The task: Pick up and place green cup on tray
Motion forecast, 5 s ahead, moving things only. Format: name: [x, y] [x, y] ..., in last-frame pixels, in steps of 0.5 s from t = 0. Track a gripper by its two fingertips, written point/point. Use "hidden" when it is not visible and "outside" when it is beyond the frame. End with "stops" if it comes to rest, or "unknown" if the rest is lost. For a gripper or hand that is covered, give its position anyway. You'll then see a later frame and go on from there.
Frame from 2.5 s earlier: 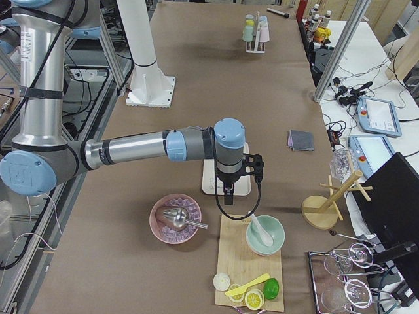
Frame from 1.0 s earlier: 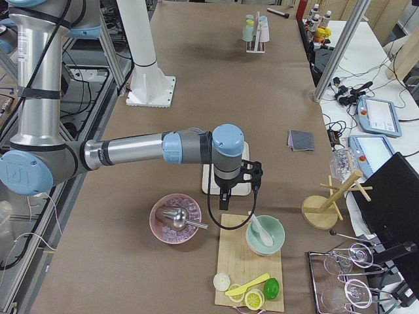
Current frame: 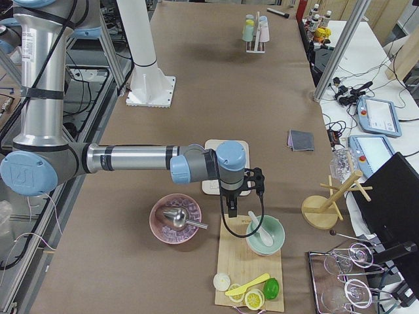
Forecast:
robot's left gripper: outside/[236, 0] outside/[240, 1] [250, 4]/[241, 12] [248, 3]/[236, 11] [242, 12]/[230, 19] [233, 20]/[224, 22] [234, 28]/[228, 25] [240, 35]/[235, 31] [242, 36]/[238, 30] [244, 38]/[240, 32] [248, 37]/[243, 31]
robot's right gripper: [230, 190]/[231, 212] [234, 199]/[238, 222] [250, 183]/[252, 204] [247, 183]/[247, 203] [246, 181]/[246, 201] [246, 173]/[246, 191] [235, 182]/[232, 201] [231, 185]/[229, 202] [229, 188]/[228, 199] [230, 192]/[230, 194] [231, 192]/[231, 194]

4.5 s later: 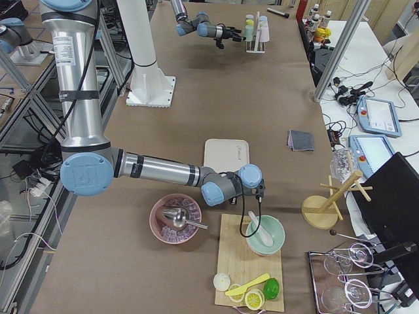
green cup: [248, 33] [249, 33] [249, 33] [249, 32] [249, 32] [249, 31] [251, 30] [252, 28] [252, 24] [251, 17] [250, 10]
cream rectangular tray: [227, 166] [227, 166] [227, 166] [227, 165] [227, 164] [231, 157] [242, 140] [252, 124] [253, 109] [251, 100] [249, 92]
robot's left gripper: [244, 38]/[240, 32] [248, 37]/[243, 31] [249, 38]/[244, 31] [250, 39]/[245, 32] [250, 39]/[245, 32] [251, 38]/[246, 31] [252, 37]/[249, 32] [254, 34]/[251, 29] [254, 30]/[251, 25] [253, 23]/[250, 18] [252, 12]/[249, 10]
robot's right gripper: [230, 192]/[230, 194] [231, 192]/[231, 194] [231, 191]/[230, 195] [229, 192]/[229, 195] [230, 191]/[230, 192] [239, 180]/[239, 181] [249, 165]/[249, 166] [259, 147]/[259, 147] [260, 132]/[260, 133] [255, 117]/[255, 118] [249, 108]/[249, 109]

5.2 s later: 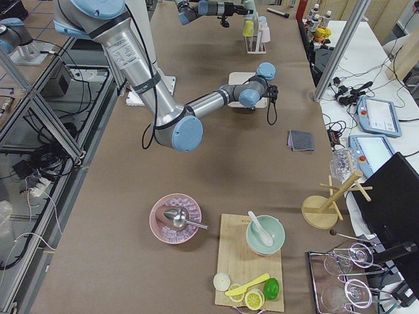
green cup: [249, 7] [252, 23] [247, 37] [236, 49] [227, 61] [226, 69] [230, 73] [235, 78] [238, 82] [235, 82] [233, 82]
cream rectangular tray: [248, 90] [241, 88] [236, 90] [233, 92] stops
robot's left gripper: [253, 12]/[251, 12] [256, 20]/[253, 27] [249, 40]/[243, 50] [239, 50]/[232, 57] [232, 61]/[224, 66] [231, 72]/[223, 75] [238, 79]/[230, 83] [242, 82]/[234, 86] [241, 84]/[233, 89] [237, 85]/[229, 89] [237, 84]/[229, 88]
robot's right gripper: [247, 107]/[247, 107] [242, 106]/[242, 107] [237, 108]/[237, 109] [234, 109]/[234, 110] [233, 106]/[233, 112] [235, 104]/[235, 117] [241, 113]/[240, 127] [251, 121]/[250, 134] [261, 129]/[260, 142] [261, 137]/[262, 151] [258, 146]/[261, 161]

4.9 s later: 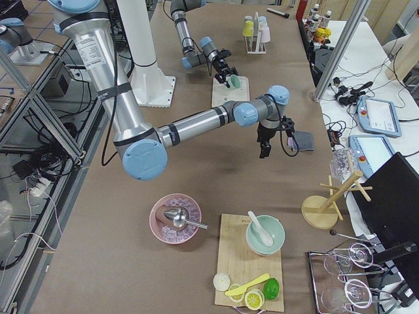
robot's left gripper: [237, 84]/[229, 88] [238, 83]/[227, 88] [238, 82]/[226, 87] [239, 75]/[226, 81] [253, 60]/[242, 67] [270, 42]/[261, 52] [271, 22]/[263, 34] [268, 5]/[264, 15] outside/[257, 3] outside/[246, 2] outside/[239, 3]
robot's right gripper: [259, 143]/[262, 158] [256, 166]/[259, 184] [247, 176]/[248, 197] [242, 173]/[243, 194] [241, 176]/[243, 197] [245, 185]/[249, 206] [247, 185]/[251, 206] [247, 184]/[251, 205] [247, 183]/[251, 204] stops

